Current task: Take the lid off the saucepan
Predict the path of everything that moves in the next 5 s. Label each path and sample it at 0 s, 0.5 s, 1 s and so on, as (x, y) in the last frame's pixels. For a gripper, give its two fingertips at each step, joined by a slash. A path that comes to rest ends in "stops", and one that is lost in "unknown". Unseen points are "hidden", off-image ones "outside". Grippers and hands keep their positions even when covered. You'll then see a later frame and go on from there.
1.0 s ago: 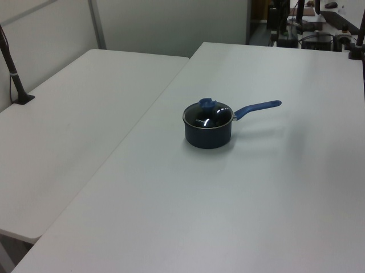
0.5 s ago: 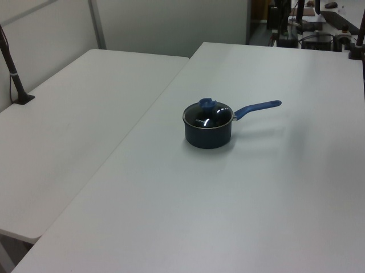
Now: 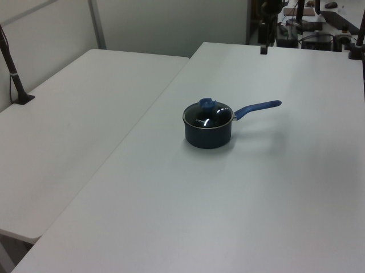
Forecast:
glass lid with blue knob: (208, 114) (208, 114) (208, 114) (208, 114) (208, 114) (208, 113) (212, 90) (240, 81) (249, 87) (251, 88) (252, 90)
gripper: (271, 43)/(264, 54) (238, 72)/(233, 85) (222, 87)/(213, 97) (218, 99)/(206, 108) (211, 102)/(202, 109) (210, 102)/(202, 109) (215, 78)/(206, 84) (242, 66)/(234, 72) (253, 78)/(245, 84) (255, 78)/(247, 84) (259, 80)/(249, 88)

